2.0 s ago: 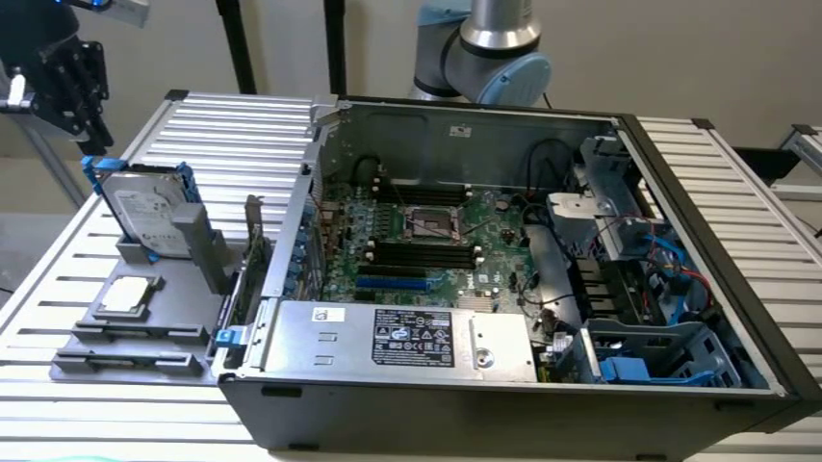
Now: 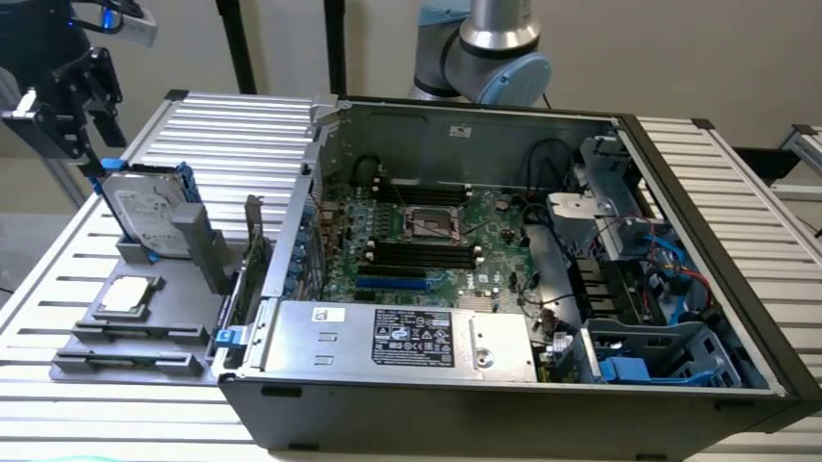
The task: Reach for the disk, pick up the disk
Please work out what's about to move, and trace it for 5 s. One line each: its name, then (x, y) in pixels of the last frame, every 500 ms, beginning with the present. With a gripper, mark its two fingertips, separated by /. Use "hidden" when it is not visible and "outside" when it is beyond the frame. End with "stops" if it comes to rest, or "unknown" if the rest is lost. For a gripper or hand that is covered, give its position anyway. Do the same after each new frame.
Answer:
black robot gripper: (95, 176)/(118, 145) (99, 183)/(122, 152) (103, 190)/(125, 159) (107, 195)/(128, 164) (108, 197)/(130, 167) (109, 199)/(131, 168) (110, 199)/(132, 169) (111, 201)/(133, 171) (112, 203)/(134, 172) (112, 204)/(134, 173) (113, 202)/(130, 178)

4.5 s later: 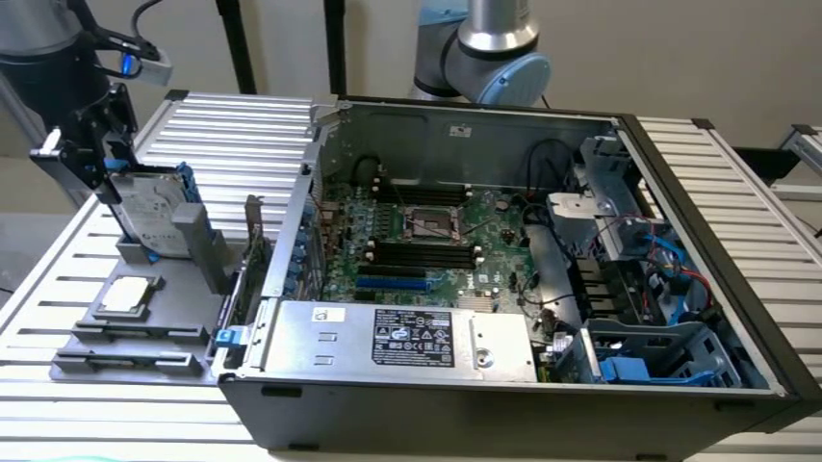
black robot gripper: (112, 204)/(134, 173) (113, 202)/(130, 178) (115, 199)/(127, 183) stops

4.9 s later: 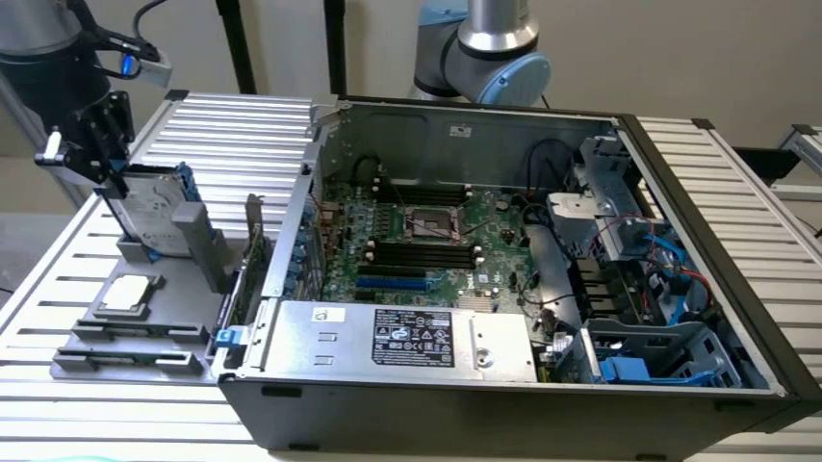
hard disk in blue caddy: (154, 210) (153, 208) (152, 206) (151, 203) (149, 199) (146, 188) (142, 176) (140, 165) (145, 153) (150, 142) (159, 127)
black robot gripper: (117, 198)/(125, 187) (115, 195)/(123, 185) (114, 192)/(122, 182) (113, 189)/(120, 179) (110, 183)/(118, 173) (103, 170)/(111, 160) (97, 157)/(104, 147) (92, 144)/(100, 133) (97, 130)/(105, 120) (102, 116)/(110, 106) (112, 101)/(119, 91)

